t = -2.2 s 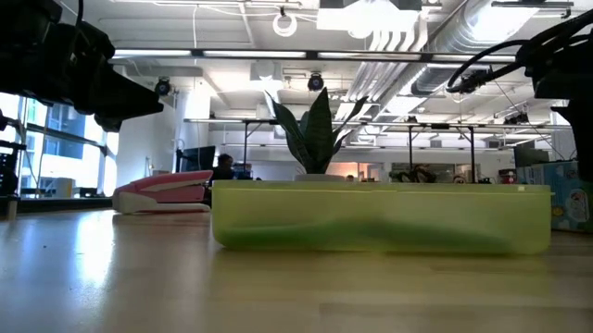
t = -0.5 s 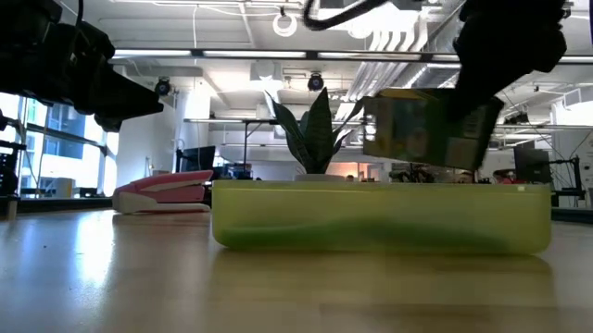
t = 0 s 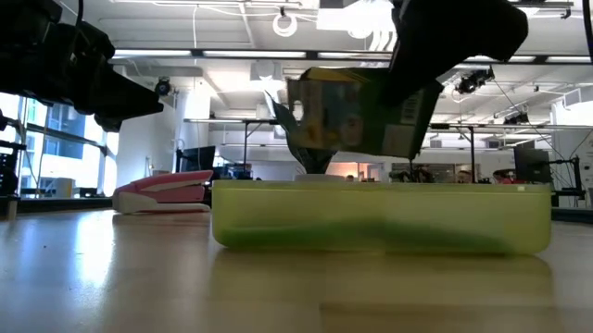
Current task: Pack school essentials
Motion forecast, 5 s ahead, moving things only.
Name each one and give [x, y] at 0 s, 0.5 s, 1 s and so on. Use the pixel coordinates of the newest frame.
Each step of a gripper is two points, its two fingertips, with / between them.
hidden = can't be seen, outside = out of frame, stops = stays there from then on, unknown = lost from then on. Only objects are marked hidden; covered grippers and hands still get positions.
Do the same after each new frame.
yellow and green crayon box: [363, 114] [345, 159] [350, 181] [352, 187] [353, 194] stops
robot's left gripper: [161, 104]/[159, 98] [161, 104]/[159, 98] [161, 104]/[159, 98] [161, 104]/[159, 98] [161, 104]/[159, 98] [161, 104]/[159, 98] [161, 104]/[159, 98] [161, 104]/[159, 98] [161, 104]/[159, 98] [161, 101]/[159, 92] [161, 78]/[155, 65]
robot's right gripper: [389, 103]/[389, 94] [373, 150]/[373, 136] [374, 163]/[374, 139] [364, 144]/[367, 109] [335, 92]/[356, 68] [371, 78]/[398, 64] [400, 124]/[432, 132] [416, 155]/[446, 174] [404, 169]/[434, 190] [392, 171]/[419, 191] [391, 173]/[417, 193]

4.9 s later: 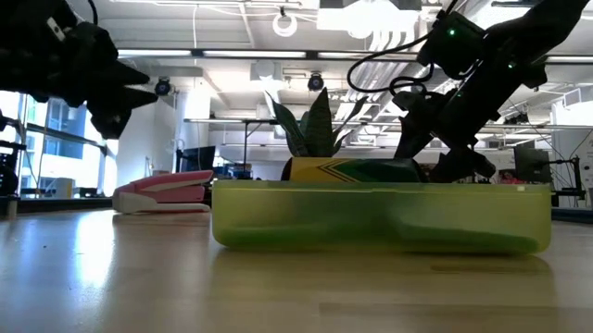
yellow and green crayon box: [354, 196] [354, 196] [354, 196] [354, 196] [354, 196] [354, 196] [354, 196] [354, 196] [354, 196] [358, 196] [372, 196]
translucent green pencil case: [381, 216] [381, 216] [381, 216] [381, 216] [381, 216] [381, 216] [381, 216] [381, 216] [381, 216] [385, 216] [402, 217]
robot's left gripper: [157, 97]/[152, 84] [168, 48]/[163, 34] [189, 62]/[186, 49] [193, 138]/[191, 126] [220, 180]/[222, 172] [232, 210]/[236, 203] [245, 212]/[250, 208] [244, 211]/[250, 208] [250, 202]/[257, 199] [253, 214]/[260, 211] [259, 210]/[266, 206]
robot's right gripper: [391, 173]/[417, 193] [387, 169]/[413, 190] [386, 170]/[411, 190] [386, 170]/[410, 192] [390, 174]/[416, 198] [400, 179]/[427, 203] [435, 190]/[458, 206] [449, 223]/[456, 227] [433, 221]/[433, 221] [429, 218]/[429, 218] [428, 213]/[428, 213]

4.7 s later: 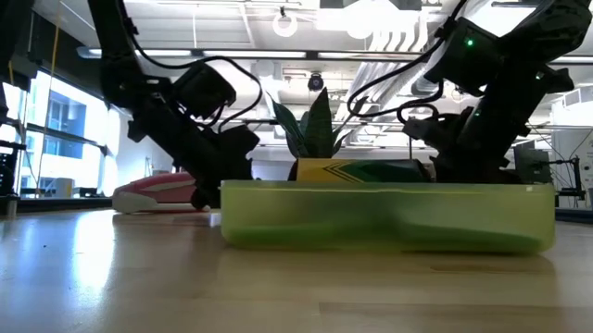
yellow and green crayon box: [360, 196] [380, 196] [397, 196] [403, 197] [413, 197] [428, 196] [440, 197] [451, 198] [461, 198] [470, 198] [473, 197]
translucent green pencil case: [387, 216] [413, 217] [434, 218] [441, 218] [446, 217] [452, 216] [454, 214] [456, 213] [457, 209] [456, 202] [455, 192]
robot's left gripper: [256, 212]/[262, 208] [260, 205]/[267, 201] [262, 199]/[267, 195] [265, 193]/[270, 188] [270, 185]/[275, 181] [278, 177]/[280, 172] [282, 171]/[284, 165] [282, 170]/[284, 164] [287, 162]/[288, 156] [297, 135]/[295, 127] [307, 101]/[300, 94]
robot's right gripper: [429, 218]/[429, 218] [427, 207]/[427, 207] [432, 205]/[432, 205] [431, 198]/[431, 198] [433, 188]/[433, 188] [446, 203]/[446, 203] [447, 206]/[457, 210] [450, 189]/[464, 195] [442, 173]/[454, 177] [438, 165]/[449, 168] [429, 157]/[440, 161]

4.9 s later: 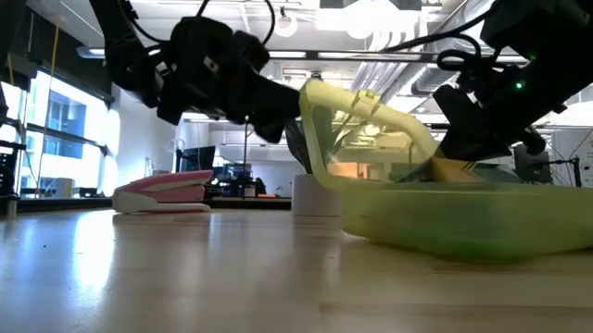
yellow and green crayon box: [473, 197] [476, 197] [479, 197] [482, 197] [482, 197] [482, 197] [482, 197] [475, 197] [467, 198] [452, 199] [435, 199]
translucent green pencil case: [455, 192] [457, 191] [459, 189] [461, 188] [461, 188] [462, 188] [462, 189] [457, 182] [451, 175] [446, 184] [440, 196]
robot's left gripper: [304, 108]/[298, 101] [313, 95]/[303, 89] [312, 97]/[300, 92] [311, 97]/[300, 92] [312, 98]/[300, 92] [312, 98]/[300, 93] [315, 102]/[305, 97] [315, 101]/[305, 97] [328, 78]/[317, 73] [344, 98]/[334, 97] [344, 149]/[336, 151]
robot's right gripper: [432, 160]/[443, 163] [428, 158]/[439, 161] [428, 146]/[439, 149] [430, 128]/[441, 132] [414, 62]/[424, 68] outside/[421, 12] [551, 51]/[550, 82] outside [587, 205]/outside [524, 183]/[537, 198] [472, 174]/[486, 189]

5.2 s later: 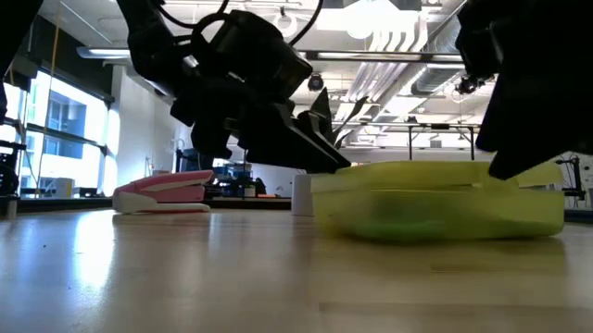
yellow and green crayon box: [428, 200] [428, 201] [427, 204] [443, 205] [441, 204] stops
translucent green pencil case: [438, 201] [438, 203] [438, 205] [461, 206] [458, 205] [455, 204] stops
robot's left gripper: [342, 164]/[334, 166] [341, 166]/[333, 168] [339, 168]/[332, 170] [332, 171]/[329, 174] [333, 172]/[328, 174] [321, 139]/[317, 138] [287, 61]/[283, 56] [230, 57]/[228, 51] [183, 53]/[180, 45] [147, 31]/[142, 21] [142, 44]/[138, 35]
robot's right gripper: [481, 156]/[493, 178] [427, 95]/[439, 102] [459, 188]/[475, 193] [431, 168]/[452, 178] [445, 175]/[464, 182] [413, 140]/[428, 148] [336, 64]/[344, 70] [350, 63]/[354, 64] [394, 75]/[396, 79] [430, 77]/[431, 83] [442, 89]/[440, 95]

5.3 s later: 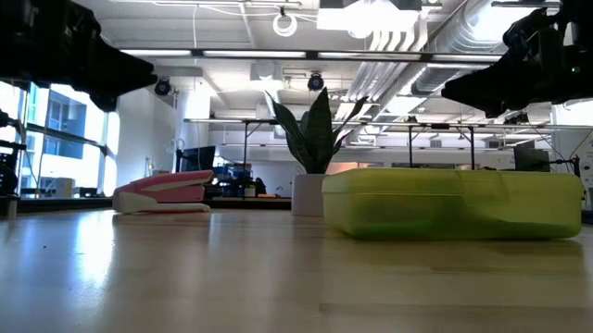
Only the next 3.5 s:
robot's right gripper: [444, 88]/[440, 94] [447, 116]/[445, 122] stops

